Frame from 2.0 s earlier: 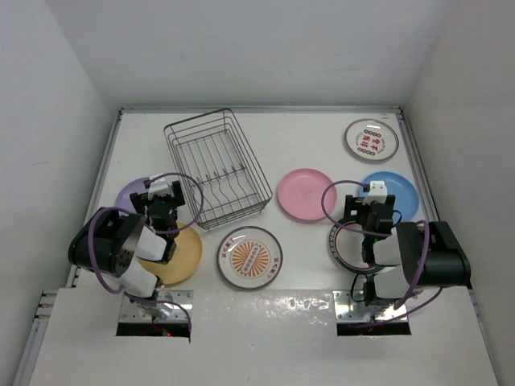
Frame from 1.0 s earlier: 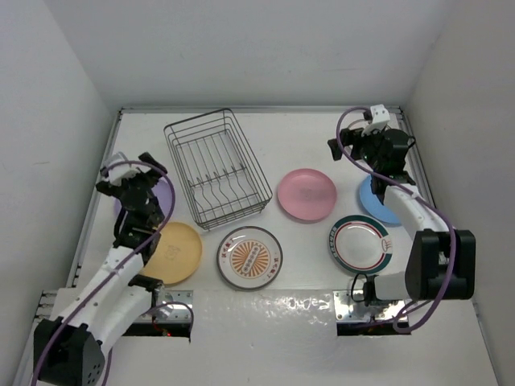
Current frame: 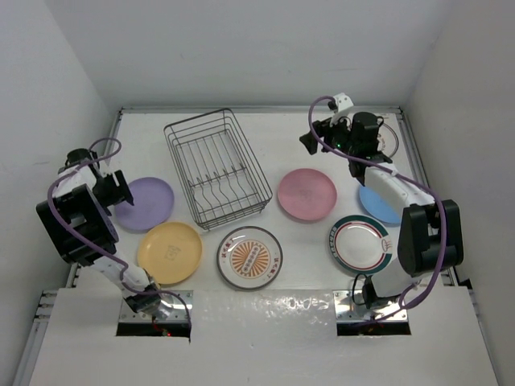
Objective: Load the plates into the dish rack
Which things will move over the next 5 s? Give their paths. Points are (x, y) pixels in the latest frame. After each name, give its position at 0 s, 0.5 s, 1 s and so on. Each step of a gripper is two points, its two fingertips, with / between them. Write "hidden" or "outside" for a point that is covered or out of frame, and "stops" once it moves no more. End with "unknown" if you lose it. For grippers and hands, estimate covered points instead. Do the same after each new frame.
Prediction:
purple plate: (144, 204) (145, 204) (147, 196) (144, 160) (140, 124) (163, 124) (190, 132) (204, 135) (220, 139) (229, 150) (230, 162)
robot's left gripper: (113, 212)/(131, 204) (113, 213)/(125, 207) (123, 211)/(123, 211) (90, 175)/(90, 175) (104, 132)/(104, 132) (152, 133)/(152, 133) (158, 137)/(158, 137) (153, 139)/(166, 138) (134, 132)/(165, 128) (124, 148)/(155, 143) (123, 153)/(154, 147)
robot's right gripper: (302, 137)/(319, 129) (299, 152)/(316, 144) (305, 156)/(323, 148) (300, 157)/(316, 150) (278, 150)/(293, 140) (190, 182)/(192, 158) (179, 164)/(179, 157) (181, 160)/(181, 160) (216, 142)/(216, 142) (228, 153)/(228, 153) (229, 161)/(229, 161)

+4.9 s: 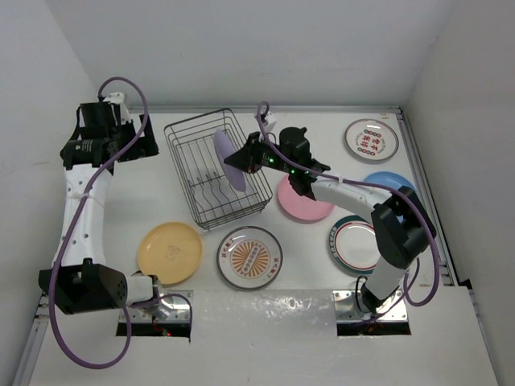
purple plate: (229, 160) (233, 170) stops
green-rimmed white plate: (360, 244) (360, 244) (360, 244) (360, 244) (361, 243) (362, 242) (363, 240) hidden (184, 153) (188, 172) (189, 176)
robot's left gripper: (124, 153)/(155, 147) (125, 161)/(155, 157) (127, 163)/(156, 160) (127, 156)/(156, 154) (126, 151)/(156, 149) (128, 154)/(158, 152) (129, 153)/(159, 152) (128, 151)/(158, 149) (105, 158)/(136, 152) (105, 165)/(136, 156) (106, 167)/(136, 158)
robot's right gripper: (227, 158)/(227, 158) (230, 169)/(230, 169) (231, 174)/(245, 168) (269, 157)/(293, 145) (319, 249)/(336, 237) (339, 257)/(345, 252) (335, 242)/(335, 242) (322, 169)/(322, 169) (185, 155)/(185, 155) (184, 162)/(184, 162) (188, 164)/(188, 164)

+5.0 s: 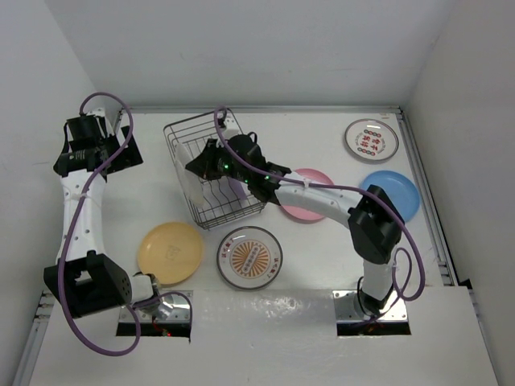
robot's right gripper: (188, 164)/(188, 164) (191, 178)/(191, 178) (178, 187)/(188, 181) (173, 194)/(185, 182) (170, 198)/(189, 179) (171, 198)/(189, 177) (196, 166)/(207, 149) (286, 208)/(298, 195) (283, 255)/(287, 238) (280, 285)/(272, 265) (263, 271)/(260, 265)

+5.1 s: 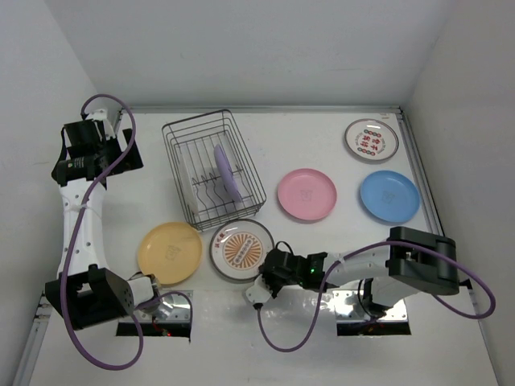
orange sunburst plate: (242, 249) (236, 245) (243, 236) (227, 223) (215, 179) (211, 158) (205, 168) (199, 171) (198, 178) (197, 182) (196, 182)
robot's right gripper: (262, 269)/(262, 269) (248, 261)/(248, 261) (248, 248)/(248, 248) (233, 221)/(233, 221) (219, 168)/(219, 168) (218, 142)/(218, 142) (210, 155)/(210, 155) (202, 154)/(202, 154) (199, 172)/(199, 172) (193, 175)/(198, 174) (191, 170)/(201, 166)

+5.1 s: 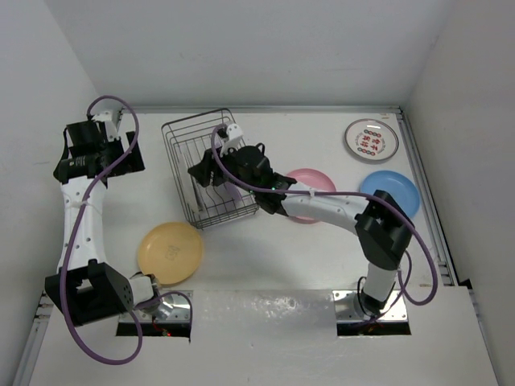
yellow plate: (170, 253) (170, 253) (170, 253) (170, 253) (169, 247) (153, 217) (145, 202) (142, 195) (140, 192) (137, 180) (147, 137)
robot's left gripper: (111, 168)/(140, 163) (129, 235)/(153, 242) (126, 237)/(146, 243) (141, 240)/(152, 243) (143, 238)/(143, 238) (121, 216)/(121, 216) (107, 187)/(107, 187) (108, 189)/(108, 189) (107, 185)/(107, 185) (91, 172)/(126, 173) (80, 103)/(123, 111)
robot's right gripper: (190, 168)/(201, 163) (214, 186)/(226, 173) (220, 192)/(233, 179) (224, 191)/(236, 178) (225, 193)/(237, 179) (191, 227)/(192, 210) (158, 229)/(155, 209) (157, 239)/(152, 220) (153, 220)/(153, 220) (146, 213)/(146, 213) (143, 164)/(143, 164)

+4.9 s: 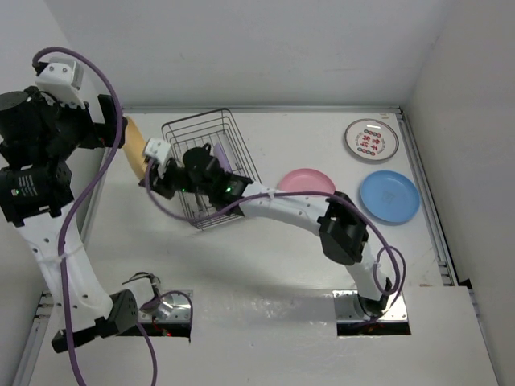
yellow plate: (138, 151) (173, 93) (194, 127) (199, 160) (201, 175) stops
pink plate: (307, 194) (307, 194) (307, 194) (307, 194) (307, 194) (307, 194) (307, 194) (307, 194) (307, 194) (310, 192) (298, 154)
robot's left gripper: (83, 113)/(123, 119) (85, 121)/(125, 123) (100, 178)/(132, 174) (98, 177)/(131, 173) (99, 177)/(131, 173) (98, 176)/(131, 172) (100, 177)/(132, 173) (103, 171)/(135, 167) (100, 158)/(132, 155) stops
robot's right gripper: (140, 180)/(140, 180) (174, 121)/(174, 121) (198, 155)/(198, 155) (197, 177)/(197, 177) (200, 187)/(200, 187) (203, 193)/(206, 189) (207, 196)/(212, 188) (210, 181)/(218, 163) (293, 207)/(306, 197) (293, 214)/(298, 208) (282, 168)/(282, 168)

